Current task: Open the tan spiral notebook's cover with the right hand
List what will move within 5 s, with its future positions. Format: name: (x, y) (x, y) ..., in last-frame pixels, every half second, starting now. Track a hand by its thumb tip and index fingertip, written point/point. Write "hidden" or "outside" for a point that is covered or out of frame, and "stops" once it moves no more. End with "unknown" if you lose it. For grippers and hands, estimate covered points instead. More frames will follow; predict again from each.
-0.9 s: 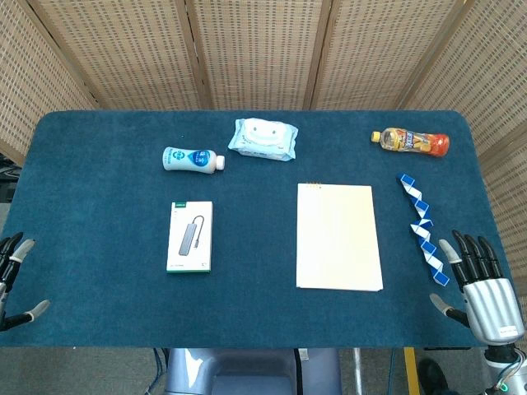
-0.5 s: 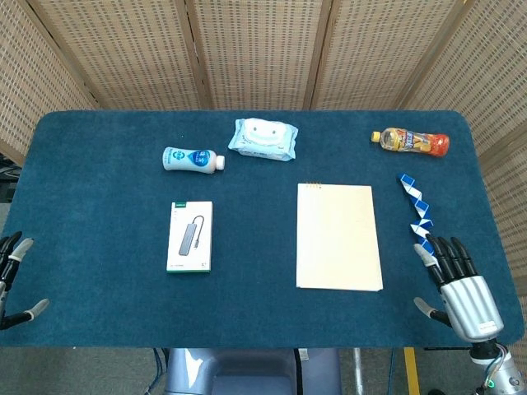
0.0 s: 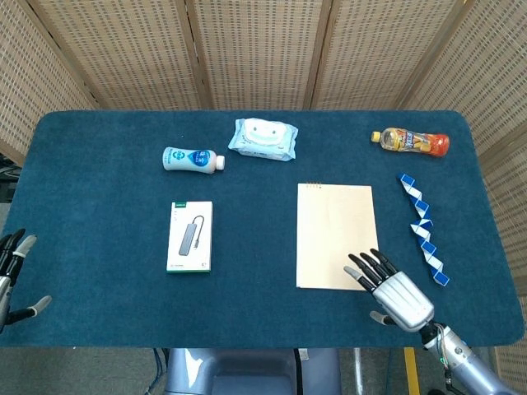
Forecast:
tan spiral notebook: (338, 237) (338, 237) (338, 237) (338, 237) (338, 237) (334, 232) (328, 221) (322, 215) (320, 214) (321, 220) (325, 250)
right robot hand: (371, 314)/(345, 268) (365, 305)/(338, 268) (365, 299)/(340, 265) (366, 295)/(346, 264) (366, 293)/(346, 262) (363, 286)/(344, 253) (357, 273)/(336, 234) (348, 261)/(326, 225) (344, 257)/(327, 228) (344, 259)/(330, 235) (349, 279)/(337, 263)

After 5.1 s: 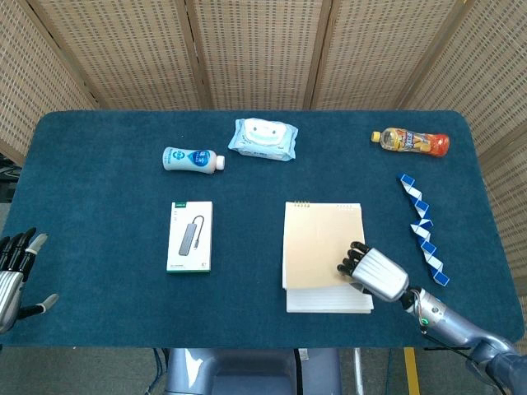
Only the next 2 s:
tan spiral notebook: (326, 258) (327, 300) (325, 313) (320, 289) (311, 269)
left robot hand: (58, 295)/(46, 235) (59, 296)/(49, 236) (60, 295)/(49, 235) (58, 289)/(46, 229) (56, 280)/(41, 221)
right robot hand: (351, 284)/(339, 270) (361, 332)/(345, 318) (357, 335)/(343, 322) (341, 247)/(334, 227) (332, 195)/(333, 173)

